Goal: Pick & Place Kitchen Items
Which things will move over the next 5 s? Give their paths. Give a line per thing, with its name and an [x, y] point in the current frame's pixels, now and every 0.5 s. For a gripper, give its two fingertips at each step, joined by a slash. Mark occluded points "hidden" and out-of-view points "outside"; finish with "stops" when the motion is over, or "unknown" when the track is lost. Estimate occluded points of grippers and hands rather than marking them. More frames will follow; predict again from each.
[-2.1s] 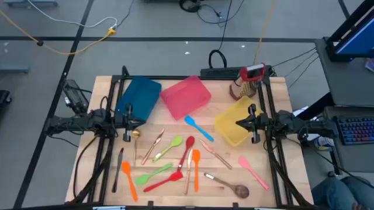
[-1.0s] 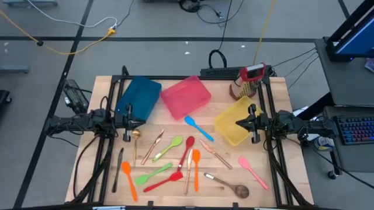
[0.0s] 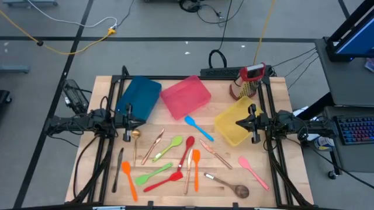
robot's left gripper: [146, 122]/[146, 123] [146, 122]/[146, 123] [146, 122]/[146, 123] [146, 122]/[146, 123] [146, 122]/[146, 123] [146, 122]/[146, 123] [146, 122]/[146, 123] [146, 122]/[146, 123] [146, 122]/[146, 123] [146, 122]/[146, 123] [140, 116]/[139, 117]

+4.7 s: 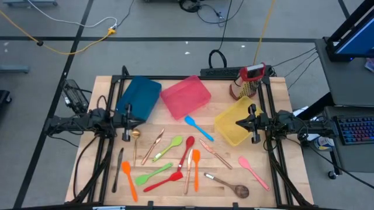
robot's left gripper: [145, 120]/[145, 122] [135, 111]/[135, 112] [131, 104]/[131, 105] [145, 102]/[145, 108] [149, 100]/[151, 107] [152, 103]/[153, 110] [157, 106]/[158, 113] [160, 111]/[161, 117] [163, 125]/[164, 130] [170, 137]/[170, 143] [169, 143]/[171, 149]
robot's right gripper: [235, 125]/[235, 124] [235, 125]/[235, 124] [235, 125]/[235, 124] [235, 125]/[235, 124] [235, 125]/[235, 124] [234, 125]/[234, 125] [235, 125]/[235, 124] [237, 122]/[237, 122] [240, 113]/[240, 113] [240, 113]/[241, 108] [237, 115]/[238, 109]

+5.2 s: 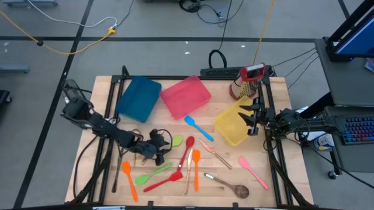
lime green spoon: [168, 148] [168, 148] [169, 148] [171, 145] [167, 133] [161, 119] [155, 104] [149, 102] [142, 99] [139, 98] [138, 98]
robot's left gripper: [170, 145]/[172, 151] [170, 145]/[172, 150] [172, 146]/[172, 148] [175, 144]/[176, 146] [175, 132]/[175, 133] [168, 115]/[168, 116] [159, 99]/[160, 100] [147, 91]/[148, 92] [142, 92]/[143, 93] stops

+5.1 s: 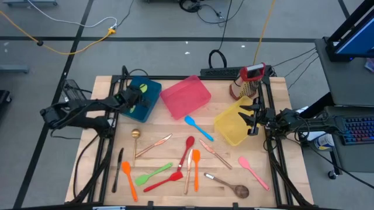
robot's left gripper: [141, 94]/[142, 95] [140, 94]/[141, 95] [139, 94]/[142, 95] [139, 92]/[143, 93] [143, 87]/[146, 89] [149, 90]/[152, 92] [151, 96]/[154, 98] [158, 100]/[161, 102] [167, 100]/[170, 103] [165, 109]/[168, 112] [159, 131]/[162, 133]
robot's right gripper: [237, 115]/[238, 109] [237, 115]/[238, 109] [237, 115]/[238, 109] [236, 115]/[237, 109] [236, 115]/[237, 109] [236, 115]/[237, 109] [236, 115]/[237, 109] [234, 116]/[235, 111] [234, 111]/[236, 106] [234, 108]/[236, 103] [234, 108]/[236, 103]

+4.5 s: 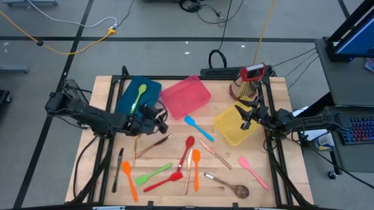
gold metal spoon: [136, 145] [136, 145] [136, 145] [136, 145] [136, 145] [136, 144] [137, 144] [139, 143] [145, 141] [150, 138] [150, 130]
robot's left gripper: [165, 109]/[168, 112] [159, 131]/[162, 133] [153, 140]/[156, 142] [135, 146]/[139, 148] [133, 146]/[137, 147] [133, 146]/[138, 146] [136, 142]/[137, 142] [138, 141]/[138, 142] [142, 141]/[142, 141] [151, 135]/[152, 135] [152, 127]/[152, 127]

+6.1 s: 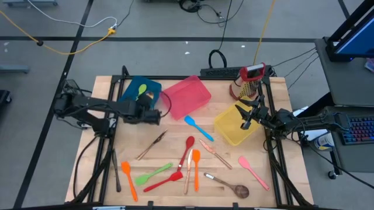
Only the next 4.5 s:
gold metal spoon: [146, 107] [146, 103] [147, 99] stops
robot's left gripper: [144, 103]/[145, 103] [145, 92]/[145, 92] [146, 87]/[146, 87] [146, 93]/[147, 93] [147, 96]/[148, 97] [148, 98]/[148, 98] [147, 96]/[148, 96] [147, 95]/[148, 96] [148, 96]/[150, 96] [150, 89]/[151, 89]

